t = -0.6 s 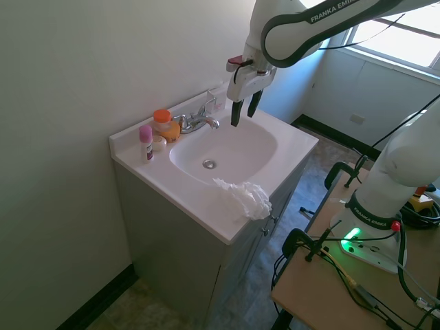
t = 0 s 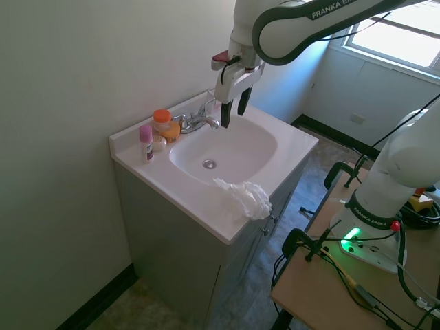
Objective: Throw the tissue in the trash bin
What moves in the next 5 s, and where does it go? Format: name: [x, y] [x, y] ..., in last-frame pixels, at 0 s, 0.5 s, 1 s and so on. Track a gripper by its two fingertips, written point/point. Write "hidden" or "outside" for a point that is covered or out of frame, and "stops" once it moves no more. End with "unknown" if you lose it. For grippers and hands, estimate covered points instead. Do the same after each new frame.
crumpled white tissue: [247, 198] [247, 198] [247, 198] [247, 198] [246, 198] [245, 198] [241, 195] [235, 148] [239, 112] [252, 110] [265, 107]
gripper: [240, 113]/[226, 125] [248, 157]/[236, 175] [247, 179]/[235, 198] [248, 179]/[236, 197] [247, 181]/[237, 197] [241, 184]/[236, 191] [238, 186]/[237, 188] [228, 141]/[228, 141] [248, 75]/[248, 75] [280, 73]/[280, 73] [278, 91]/[278, 91]

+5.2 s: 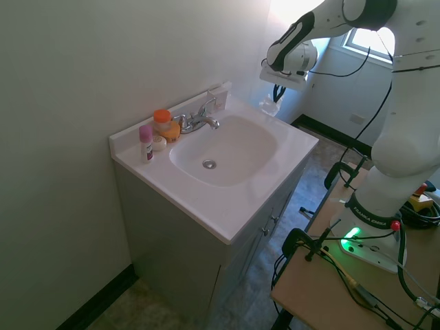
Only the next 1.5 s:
gripper: [277, 102]/[277, 102] [273, 115]/[273, 115] [274, 114]/[271, 113] [277, 94]/[268, 91]

